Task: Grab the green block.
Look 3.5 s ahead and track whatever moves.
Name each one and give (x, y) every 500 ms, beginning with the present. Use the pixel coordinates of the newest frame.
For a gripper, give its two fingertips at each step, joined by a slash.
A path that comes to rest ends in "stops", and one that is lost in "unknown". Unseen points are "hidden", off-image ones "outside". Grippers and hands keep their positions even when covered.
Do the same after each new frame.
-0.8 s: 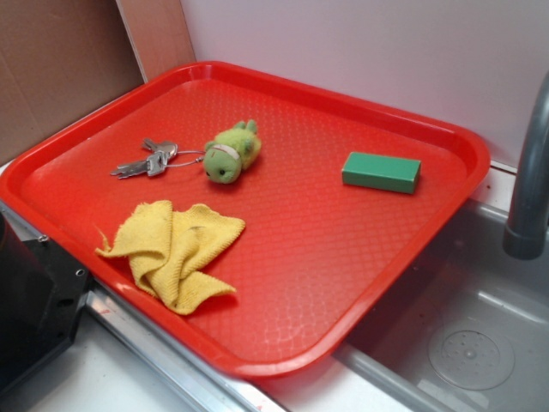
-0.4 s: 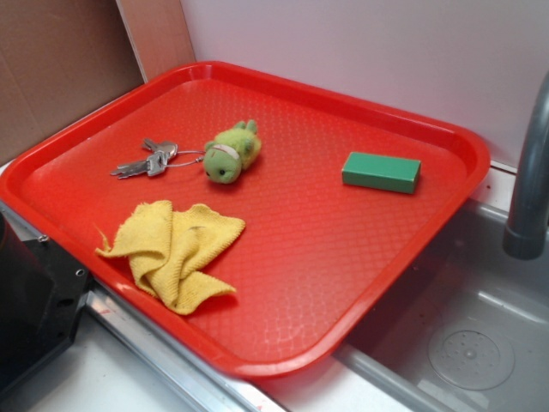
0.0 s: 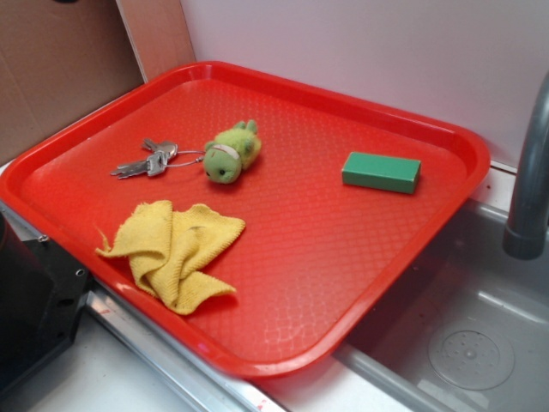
green block: (382, 173) (382, 173) (382, 173) (382, 173) (382, 173) (378, 174) (368, 174) (310, 109)
robot's right gripper: (28, 6)/(62, 28) (121, 12)/(144, 44) (236, 56)/(246, 93) (318, 103)/(316, 139) (362, 154)/(353, 194) (376, 185)/(368, 228) (365, 190)/(362, 221) (289, 122)/(303, 151)

